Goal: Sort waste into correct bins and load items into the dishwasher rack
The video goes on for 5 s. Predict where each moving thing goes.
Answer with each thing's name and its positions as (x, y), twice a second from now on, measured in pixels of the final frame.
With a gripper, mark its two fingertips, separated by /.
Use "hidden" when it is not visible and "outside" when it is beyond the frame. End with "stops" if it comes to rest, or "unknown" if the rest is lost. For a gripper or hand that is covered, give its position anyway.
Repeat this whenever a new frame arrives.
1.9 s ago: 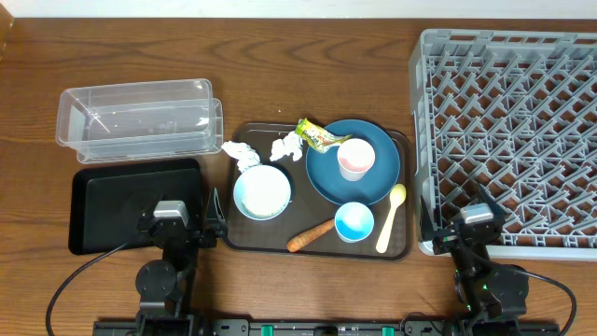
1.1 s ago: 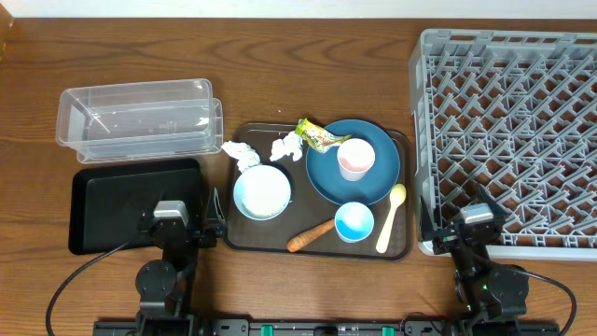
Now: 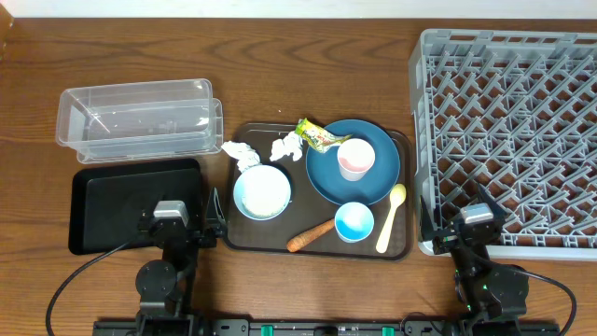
yellow snack wrapper: (321, 136) (321, 136) (321, 136) (321, 136) (321, 136) (321, 136) (324, 137) (327, 138) (330, 138) (328, 135) (200, 99)
robot's left gripper: (167, 191)/(213, 190) (172, 195)/(216, 192) (178, 185)/(223, 181) (184, 182)/(229, 174) (218, 122)/(259, 117) (270, 118)/(304, 116) (281, 127)/(312, 124) (298, 128)/(320, 127) (305, 129)/(312, 128) (304, 126)/(305, 126) (170, 89)/(171, 89)
robot's right gripper: (422, 197)/(474, 186) (428, 195)/(481, 188) (438, 181)/(494, 173) (438, 167)/(493, 158) stops

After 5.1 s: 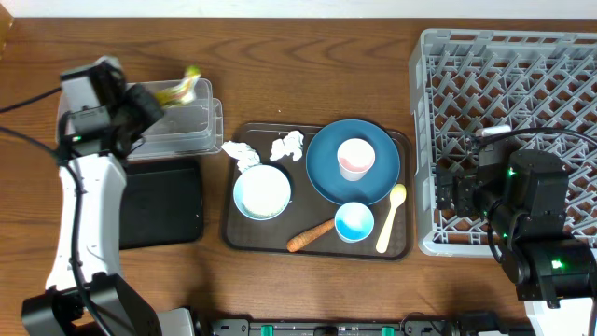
yellow snack wrapper: (174, 91) (152, 109) hidden (133, 124) (133, 124) (133, 124) (133, 124) (133, 124) hidden hidden (126, 122)
crumpled white tissue: (243, 155) (243, 155) (243, 155) (243, 155) (243, 155) (243, 159) (210, 165) (167, 171) (155, 158) (164, 133) hidden
robot's left gripper: (148, 101)/(149, 100) (117, 118)/(126, 112) (118, 122)/(138, 111) (212, 117)/(237, 118) (237, 146)/(260, 150) (247, 156)/(254, 158) (240, 150)/(242, 150) (166, 166)/(167, 166) (141, 118)/(142, 117) (145, 117)/(158, 110) (208, 94)/(225, 91)

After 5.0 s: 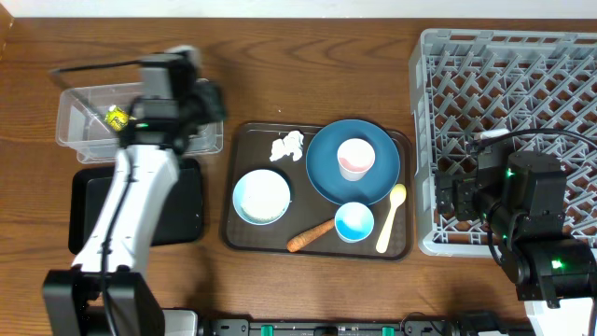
crumpled white tissue: (287, 147) (287, 147) (289, 147) (281, 142) (231, 106) (193, 114) (198, 133) stops
robot's left gripper: (208, 94)/(225, 91) (262, 126)/(286, 128) (275, 140)/(298, 143) (285, 146)/(287, 146) (204, 95)/(206, 95) (152, 115)/(165, 111) (162, 107)/(181, 101) (273, 111)/(292, 114) (321, 139)/(339, 146) (331, 154)/(342, 158) (336, 155)/(337, 155)

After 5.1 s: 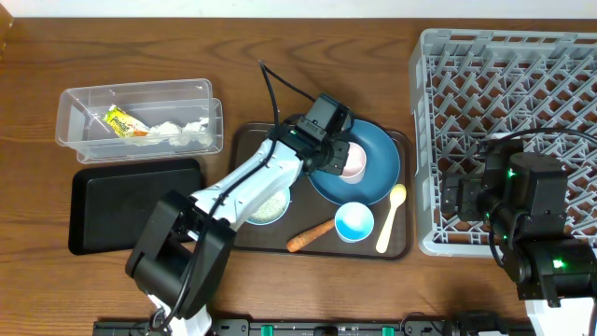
pink cup: (349, 162) (311, 115) (312, 106) (351, 112) (354, 113) (368, 121) (370, 118) stops
robot's left gripper: (334, 154)/(335, 154) (291, 114)/(292, 114) (297, 114)/(297, 114) (331, 117)/(332, 116) (335, 120)/(336, 119) (349, 125)/(349, 125) stops
robot's right gripper: (445, 174)/(501, 172) (427, 148)/(477, 147) (363, 154)/(381, 128) (362, 158)/(374, 126) (364, 141)/(386, 111) (357, 154)/(371, 115) (356, 147)/(369, 107) (357, 139)/(369, 106) (358, 138)/(369, 107) (356, 139)/(364, 106) (356, 137)/(363, 106)

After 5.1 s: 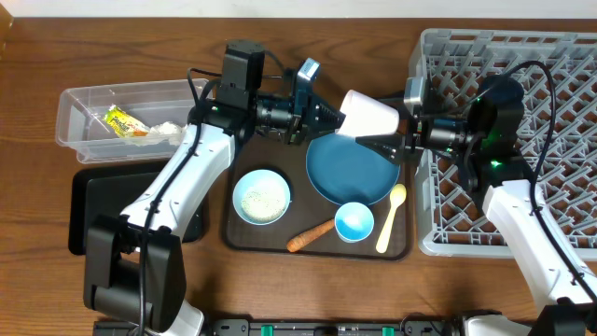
pink cup: (368, 116) (374, 118) (399, 109) (421, 129) (442, 149) (446, 153) (446, 153) (446, 153) (448, 151) (455, 143) (455, 138)
robot's left gripper: (349, 123)/(350, 121) (343, 122)/(348, 118) (279, 141)/(289, 137) (227, 143)/(241, 140) (223, 145)/(237, 141) stops
robot's right gripper: (356, 138)/(362, 107) (366, 135)/(372, 106) (391, 123)/(408, 110) (453, 133)/(484, 135) (541, 144)/(582, 160) (526, 137)/(574, 159) (502, 129)/(544, 147) (461, 133)/(497, 141) (456, 143)/(494, 145) (467, 141)/(479, 142) (471, 140)/(471, 140)

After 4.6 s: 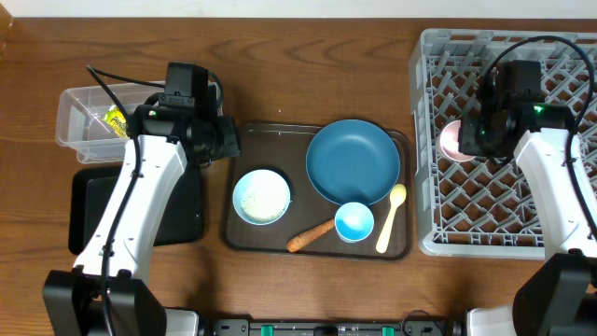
pink cup: (457, 141) (454, 137) (423, 117) (386, 140) (350, 164) (348, 164) (349, 164) (346, 161) (343, 158) (340, 155) (301, 105)
robot's left gripper: (221, 145)/(239, 141) (221, 145)/(239, 141) (221, 145)/(239, 141) (221, 145)/(239, 141) (221, 145)/(239, 141) (222, 144)/(240, 140) (260, 124)/(278, 124) (317, 146)/(334, 150) (330, 164)/(341, 167) (325, 148)/(326, 148) (269, 98)/(269, 98)
robot's right gripper: (470, 141)/(477, 141) (471, 138)/(471, 138) (436, 115)/(436, 115) (370, 149)/(370, 149) (363, 159)/(367, 158) (357, 160)/(374, 156) (382, 125)/(416, 118) (439, 129)/(479, 132) (438, 130)/(480, 133) (437, 126)/(482, 129) (376, 132)/(403, 117)

